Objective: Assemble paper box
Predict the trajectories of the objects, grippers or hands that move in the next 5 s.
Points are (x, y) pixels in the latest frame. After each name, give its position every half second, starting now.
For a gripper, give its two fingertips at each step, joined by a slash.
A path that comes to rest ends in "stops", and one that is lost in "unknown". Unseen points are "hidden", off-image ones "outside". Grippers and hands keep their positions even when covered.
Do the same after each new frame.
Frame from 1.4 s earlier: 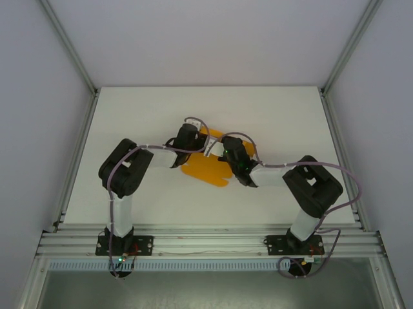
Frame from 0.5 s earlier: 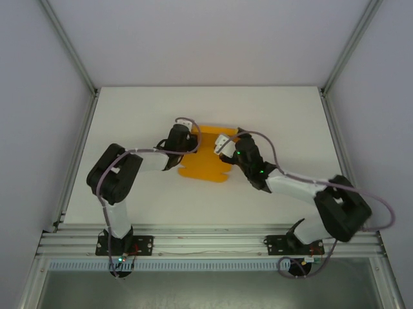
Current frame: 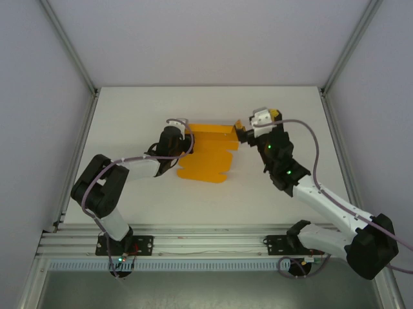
orange paper box: (208, 151) (208, 150) (207, 150) (208, 149) (212, 146) stops
robot's left gripper: (194, 135)/(195, 135) (192, 137)/(193, 137) (188, 141)/(189, 141) (196, 138)/(197, 138) (201, 136)/(202, 136) (201, 133)/(202, 133) (201, 132)/(202, 132) (197, 131)/(198, 131) (199, 133)/(200, 133) stops
robot's right gripper: (238, 123)/(262, 108) (230, 130)/(251, 115) (224, 130)/(243, 115) (217, 135)/(234, 119) (226, 131)/(247, 116) (250, 139)/(275, 129) (249, 145)/(272, 136) (237, 139)/(258, 128) (225, 133)/(246, 123) (224, 132)/(246, 122) (248, 128)/(272, 117)

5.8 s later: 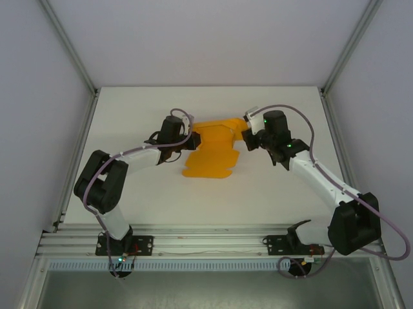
robot's right gripper: (241, 131)/(242, 130) (235, 130)/(235, 129) (230, 124)/(230, 124) (233, 122)/(233, 122) (224, 136)/(239, 126) (269, 120)/(292, 117) (240, 139)/(252, 131) (227, 144)/(236, 135) (221, 143)/(229, 133) (219, 136)/(224, 131) (225, 130)/(231, 127)

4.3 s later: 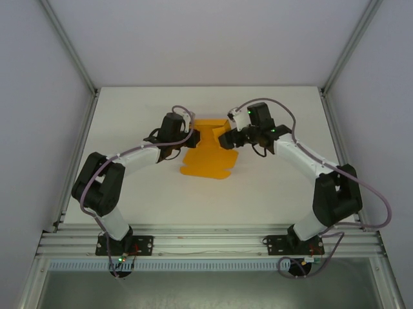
orange paper box: (210, 148) (215, 145) (219, 143) (222, 141) (224, 139) (225, 138) (225, 138) (224, 138) (224, 138) (227, 137) (229, 135)
robot's left gripper: (202, 134)/(203, 134) (202, 135)/(203, 135) (203, 136)/(204, 136) (206, 135)/(207, 135) (206, 134)/(207, 134) (205, 133)/(206, 133) (205, 133)/(206, 133) (205, 133)/(206, 133) (205, 132)/(206, 132) (208, 133)/(209, 134) (209, 130)/(210, 130)
robot's right gripper: (218, 141)/(226, 132) (224, 131)/(231, 126) (229, 129)/(232, 127) (236, 123)/(237, 123) (235, 123)/(238, 122) (232, 121)/(239, 119) (230, 122)/(238, 119) (229, 120)/(235, 119) (229, 120)/(235, 118) (237, 119)/(238, 119) (240, 113)/(241, 113)

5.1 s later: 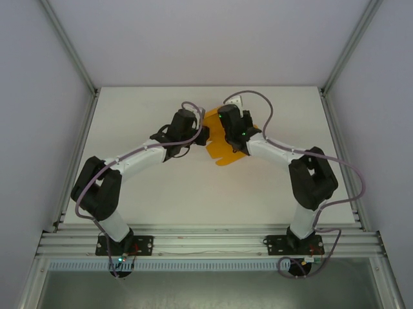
orange paper box: (230, 135) (227, 137) (225, 140) (223, 141) (226, 161) (228, 158) stops
robot's left gripper: (209, 130)/(210, 130) (207, 131)/(208, 131) (205, 131)/(207, 131) (204, 131)/(205, 131) (212, 146)/(213, 146) (213, 143)/(214, 143) (213, 142)/(214, 143) (213, 142)/(214, 143) (210, 144)/(213, 145) (212, 143)/(213, 143) (208, 142)/(209, 142)
robot's right gripper: (239, 112)/(240, 111) (234, 116)/(241, 113) (229, 117)/(242, 113) (230, 121)/(248, 115) (237, 121)/(251, 118) (222, 126)/(225, 125) (218, 132)/(219, 132) stops

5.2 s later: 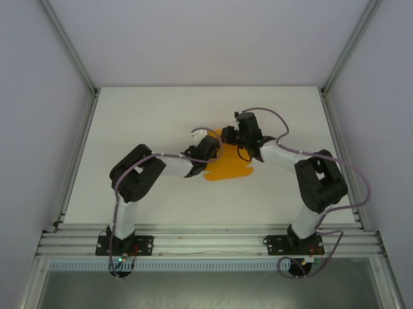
orange paper box: (226, 154) (225, 155) (226, 154) (225, 151) (224, 145) (228, 145) (229, 145) (219, 144) (216, 143) stops
robot's left gripper: (207, 142)/(211, 142) (202, 147)/(212, 147) (205, 143)/(211, 143) (207, 140)/(208, 141) (208, 133)/(209, 133) (211, 137)/(212, 137) (214, 136)/(215, 136) (205, 129)/(206, 129) (203, 131)/(204, 130) (194, 134)/(205, 130) (196, 131)/(209, 129)
robot's right gripper: (220, 133)/(220, 133) (220, 134)/(220, 134) (220, 134)/(220, 134) (223, 130)/(235, 128) (241, 134)/(252, 131) (236, 129)/(243, 126) (242, 128)/(243, 128) (235, 129)/(235, 129) stops

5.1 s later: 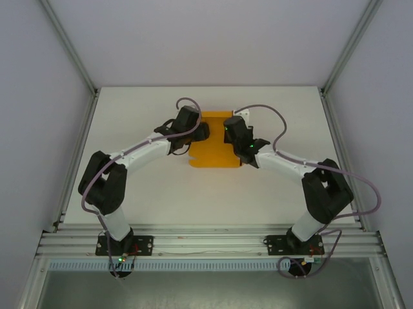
orange paper box: (216, 140) (214, 140) (214, 139) (214, 139) (214, 139) (214, 139) (212, 138) (216, 138) (220, 140) (219, 141) (218, 162)
robot's left gripper: (196, 130)/(208, 129) (196, 127)/(205, 127) (193, 122)/(204, 122) (198, 122)/(204, 122) (200, 122)/(204, 123) (197, 122)/(198, 121) (197, 123)/(198, 123) (195, 125)/(196, 125) (200, 126)/(202, 126) (201, 123)/(202, 123) (209, 143)/(210, 144)
robot's right gripper: (232, 126)/(232, 126) (229, 127)/(229, 127) (230, 126)/(230, 126) (230, 126)/(230, 126) (230, 127)/(230, 127) (230, 126)/(230, 126) (231, 125)/(231, 125) (232, 121)/(232, 121) (232, 123)/(238, 122) (219, 133)/(239, 124) (242, 126)/(253, 122)

